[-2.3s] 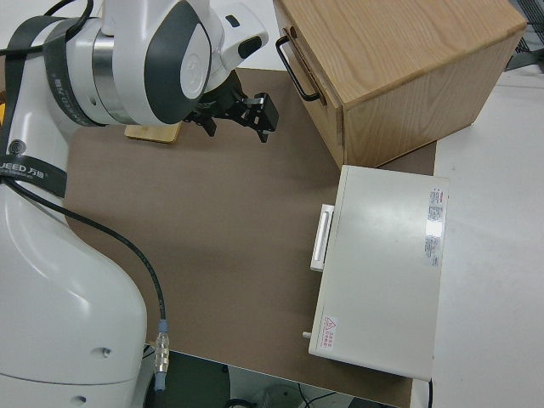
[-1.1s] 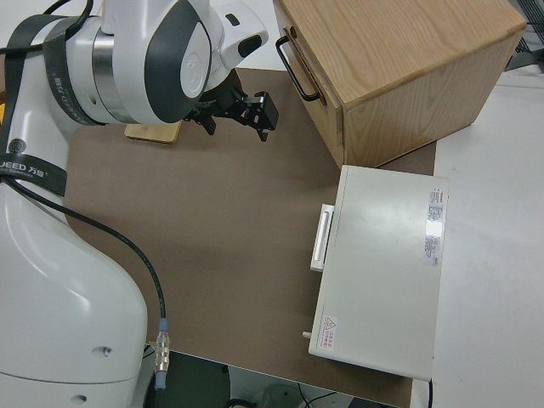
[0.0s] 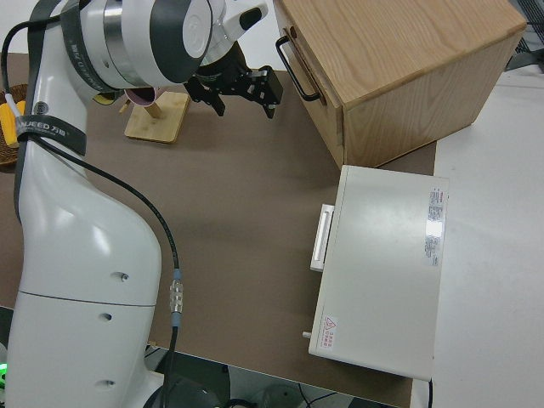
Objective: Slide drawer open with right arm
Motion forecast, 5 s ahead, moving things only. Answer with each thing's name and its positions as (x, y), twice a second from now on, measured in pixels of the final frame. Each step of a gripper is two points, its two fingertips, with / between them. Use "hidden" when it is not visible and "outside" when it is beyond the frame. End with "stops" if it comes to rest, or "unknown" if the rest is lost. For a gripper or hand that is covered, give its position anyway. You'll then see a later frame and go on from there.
wooden drawer with black handle: (367, 51) (367, 51) (367, 51) (367, 51) (367, 51) (367, 51) (367, 51) (367, 51) (367, 51) (361, 54) (351, 58)
black robot gripper: (270, 117)/(221, 115) (253, 96)/(216, 109) (235, 75)/(211, 104) (233, 66)/(217, 99) (238, 58)/(229, 93) (243, 50)/(242, 86) (251, 45)/(255, 80) (270, 48)/(273, 76) (288, 51)/(291, 72) (290, 56)/(292, 71) (281, 62)/(283, 73)

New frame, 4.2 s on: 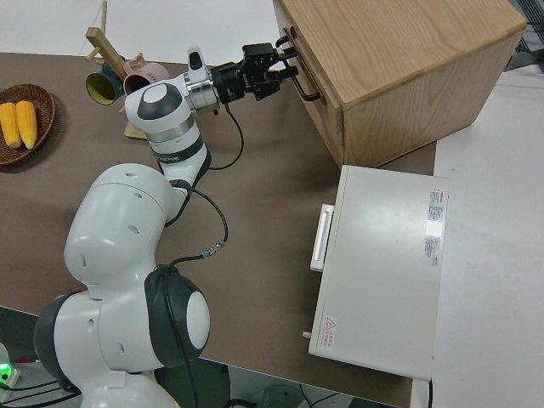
wooden drawer with black handle: (367, 51) (357, 56) (347, 60) (330, 68) (308, 78) (286, 88) (269, 96) (260, 101) (257, 103) stops
small green packet: hidden hidden (319, 85) (305, 91) (283, 101) (262, 110) (244, 118) (235, 123) (233, 125) stops
black robot gripper: (296, 52)/(298, 71) (287, 58)/(288, 72) (277, 65)/(279, 73) (260, 73)/(262, 80) (237, 83)/(239, 90) (216, 93)/(218, 99) (199, 101)/(201, 108) (188, 101)/(191, 115) (181, 96)/(187, 122) (170, 94)/(176, 124) (156, 97)/(155, 123)

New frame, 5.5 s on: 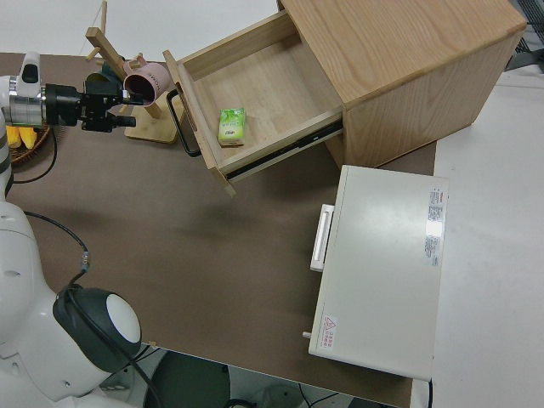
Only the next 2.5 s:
black robot gripper: (143, 100)/(135, 122) (167, 104)/(144, 117) (191, 108)/(152, 113) (216, 112)/(164, 111) (240, 118)/(187, 116) (265, 124)/(211, 121)

